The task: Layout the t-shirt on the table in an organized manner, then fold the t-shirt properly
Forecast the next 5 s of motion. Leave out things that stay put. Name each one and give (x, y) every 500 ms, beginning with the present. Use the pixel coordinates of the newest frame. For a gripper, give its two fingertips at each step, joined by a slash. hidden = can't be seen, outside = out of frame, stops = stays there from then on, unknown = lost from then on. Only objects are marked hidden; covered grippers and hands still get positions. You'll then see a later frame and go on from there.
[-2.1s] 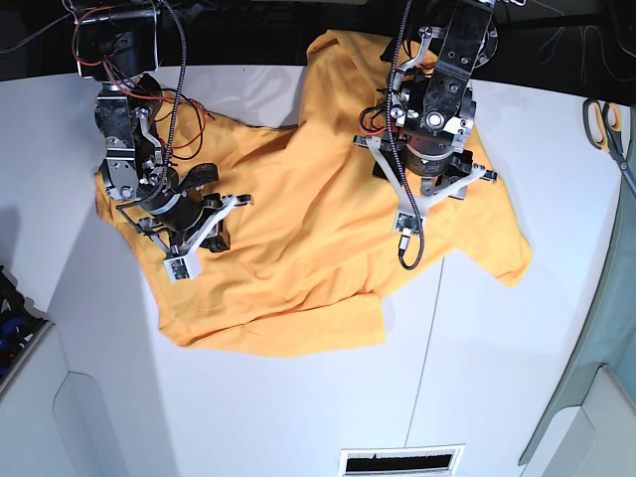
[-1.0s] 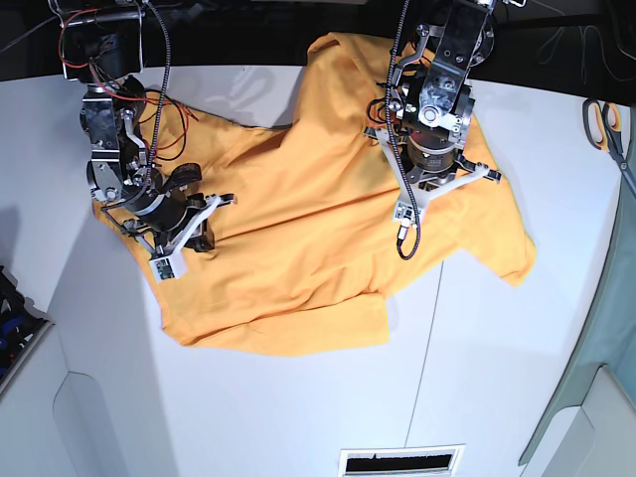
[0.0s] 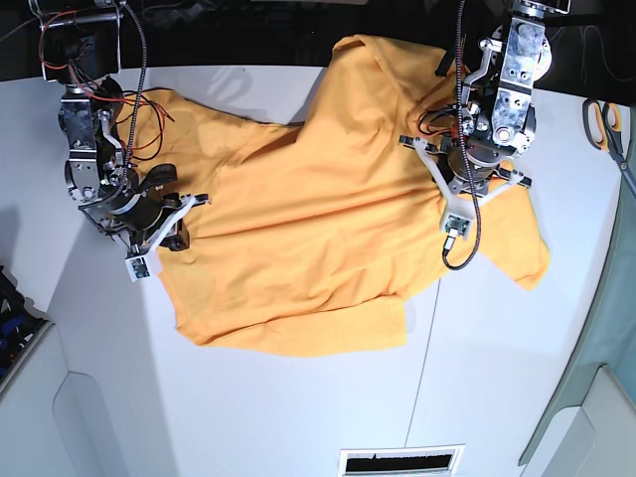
orange t-shirt: (320, 205) (318, 205) (318, 205) (318, 205) (318, 205) (317, 205) (298, 208) (285, 211) (279, 212) (268, 214) (266, 217)
robot's left gripper: (435, 191)/(433, 190) (426, 189)/(412, 184) (430, 193)/(409, 185) (428, 194)/(421, 191) (432, 195)/(427, 193) (444, 200)/(441, 199) (511, 218)/(508, 217) (512, 209)/(510, 208) (512, 202)/(510, 201) (514, 188)/(512, 187) (510, 232)/(508, 231)
robot's right gripper: (190, 251)/(190, 251) (208, 253)/(207, 253) (207, 252)/(206, 252) (206, 251)/(206, 251) (206, 251)/(206, 251) (205, 250)/(205, 250) (160, 248)/(159, 248) (117, 249)/(116, 249) (184, 253)/(184, 253) (151, 233)/(151, 233) (99, 236)/(98, 235)

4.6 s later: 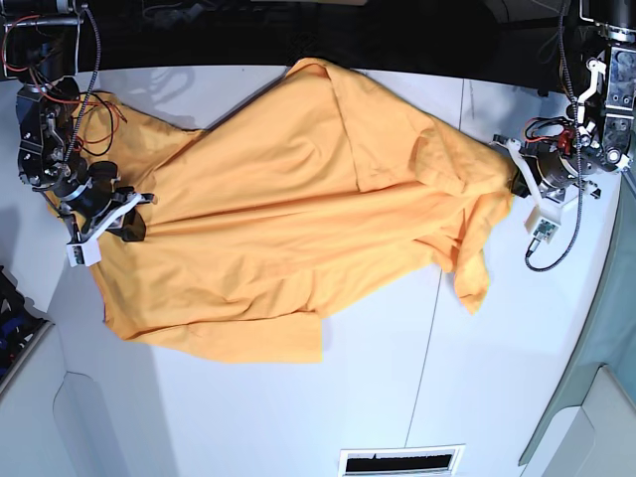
orange t-shirt: (266, 215) (266, 218) (265, 221) (265, 221) (265, 220) (265, 220) (265, 220) (266, 220) (267, 219) (273, 215) (282, 207)
robot's left gripper: (508, 192)/(506, 192) (509, 235)/(506, 234) (458, 247)/(439, 233) (382, 203)/(352, 182) (380, 215)/(351, 195) (368, 219)/(340, 197) (379, 214)/(351, 192) (358, 198)/(357, 197) (412, 214)/(411, 212) (427, 102)/(426, 100) (460, 70)/(456, 63)
robot's right gripper: (141, 235)/(140, 235) (100, 236)/(100, 236) stops

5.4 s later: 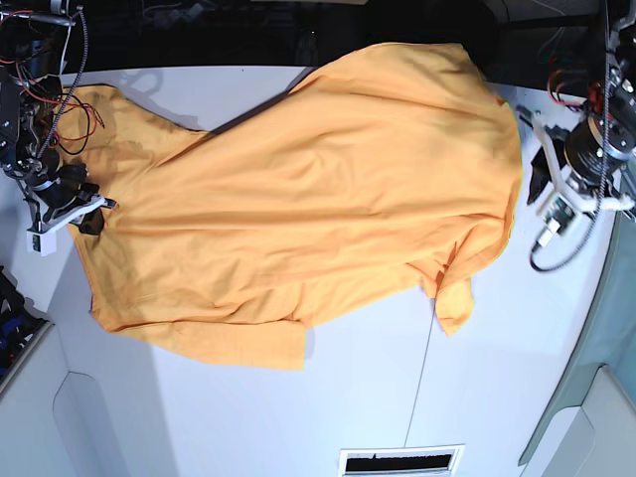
orange t-shirt: (286, 203) (286, 204) (286, 205) (289, 207) (301, 212) (304, 212) (305, 210) (306, 209) (300, 202) (294, 195) (294, 197)
robot's left gripper: (530, 209)/(515, 196) (506, 293)/(480, 280) (458, 295)/(434, 279) (470, 297)/(468, 296) (510, 288)/(498, 282) (487, 301)/(474, 294) (437, 250)/(424, 243) (464, 249)/(451, 242) (430, 253)/(418, 243) (513, 306)/(512, 305) (529, 293)/(511, 283)
robot's right gripper: (103, 237)/(102, 237) (103, 238)/(102, 238) (103, 237)/(103, 237) (103, 237)/(103, 237) (104, 238)/(103, 238) (105, 280)/(97, 278) (171, 310)/(170, 310) (161, 258)/(160, 258) (125, 226)/(124, 226) (124, 226)/(124, 226) (130, 227)/(119, 228)

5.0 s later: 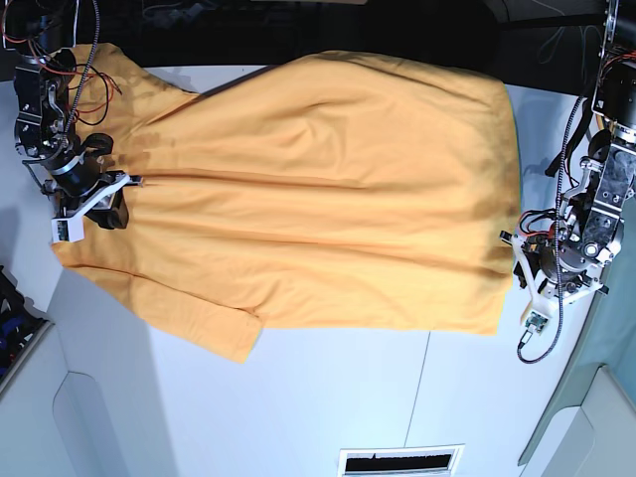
orange t-shirt: (294, 197) (291, 197) (287, 197) (284, 198) (281, 199) (265, 207) (272, 201) (272, 199) (277, 192) (280, 188) (285, 198)
robot's left gripper: (529, 293)/(511, 284) (460, 252)/(443, 241) (439, 232)/(422, 222) (437, 213)/(420, 203) (437, 203)/(420, 192) (437, 201)/(421, 190) (438, 199)/(421, 188) (448, 200)/(431, 189) (456, 221)/(439, 209) (464, 224)/(448, 211) (463, 184)/(457, 180)
robot's right gripper: (129, 226)/(121, 227) (157, 308)/(137, 311) (234, 307)/(211, 324) (211, 314)/(187, 330) (149, 317)/(127, 332) (90, 401)/(63, 405) (97, 309)/(71, 312) (70, 336)/(38, 329) (46, 257)/(33, 251) (61, 220)/(61, 220) (119, 203)/(119, 203)

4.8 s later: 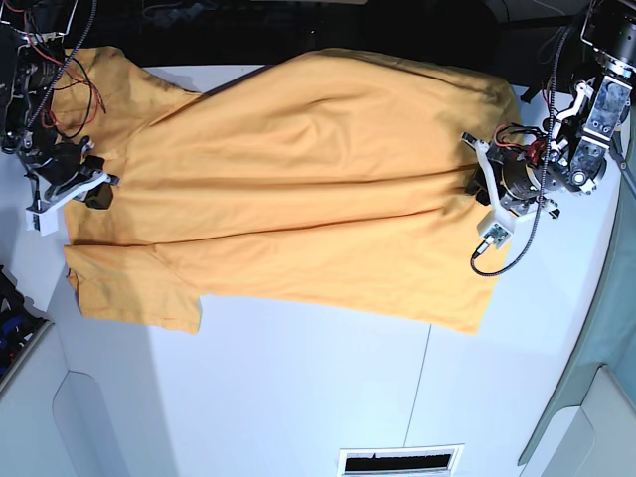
orange t-shirt: (281, 188) (291, 218) (286, 221) (281, 225) (279, 229) (275, 239) (274, 242) (275, 238) (276, 235) (276, 234) (278, 228)
robot's left gripper: (471, 194)/(459, 184) (447, 238)/(445, 237) (432, 272)/(430, 271) (457, 218)/(450, 211) (455, 172)/(448, 166) (467, 207)/(459, 202) (468, 210)/(461, 205) (467, 207)/(459, 202) (477, 206)/(470, 201) (478, 205)/(471, 200) (470, 187)/(463, 182)
robot's right gripper: (106, 212)/(105, 212) (120, 220)/(119, 220) (101, 253)/(100, 253) (33, 203)/(33, 203) (25, 136)/(25, 136) (57, 145)/(57, 144) (119, 112)/(119, 112) (121, 59)/(121, 59) (109, 74)/(109, 74) (103, 124)/(102, 124) (105, 61)/(105, 61)

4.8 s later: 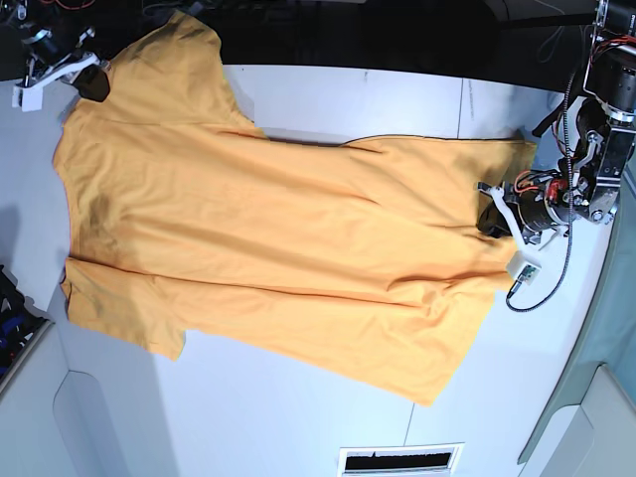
orange t-shirt: (276, 232) (281, 222) (285, 213) (285, 212) (284, 212) (277, 215) (269, 219) (262, 223) stops
robot's left gripper: (478, 202)/(471, 198) (460, 165)/(454, 160) (492, 152)/(477, 139) (540, 154)/(521, 144) (524, 127)/(504, 116) (527, 138)/(526, 137) (526, 173)/(524, 172) (506, 181)/(505, 181) (505, 177)/(504, 177) (498, 175)/(496, 174) (498, 173)/(496, 173)
robot's right gripper: (103, 83)/(103, 83) (95, 63)/(95, 63) (47, 105)/(26, 101) (77, 102)/(59, 98) (101, 98)/(84, 94) (72, 88)/(72, 88) (48, 133)/(48, 133) (62, 183)/(50, 177) (56, 107)/(43, 101) (118, 105)/(104, 101) (129, 103)/(127, 103)

